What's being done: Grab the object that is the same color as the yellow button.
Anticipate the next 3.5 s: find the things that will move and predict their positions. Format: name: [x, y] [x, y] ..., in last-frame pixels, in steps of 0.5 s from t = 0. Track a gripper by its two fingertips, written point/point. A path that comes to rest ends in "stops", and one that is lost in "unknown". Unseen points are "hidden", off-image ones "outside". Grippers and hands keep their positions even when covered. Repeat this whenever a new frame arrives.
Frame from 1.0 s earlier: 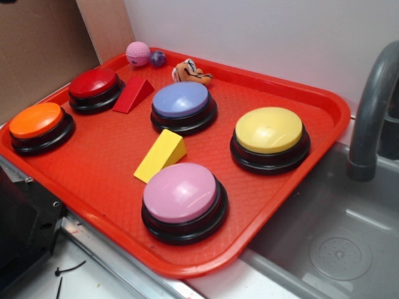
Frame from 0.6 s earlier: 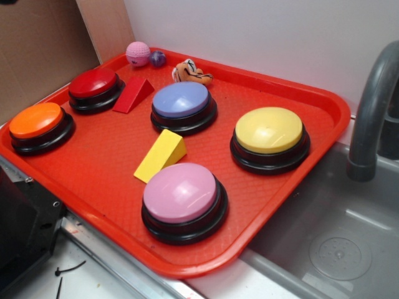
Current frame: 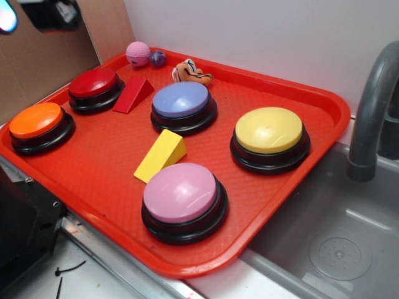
yellow wedge block: [161, 156] [161, 156] [161, 156] [161, 156] [160, 156] [156, 153] [140, 133] [80, 75]
robot's right gripper: [11, 34]/[59, 33] [62, 80]/[117, 74] [106, 116]/[153, 112] [135, 139]/[180, 136] [148, 159]/[193, 160] [160, 159]/[196, 161] [140, 137]/[175, 139] [79, 62]/[107, 66]

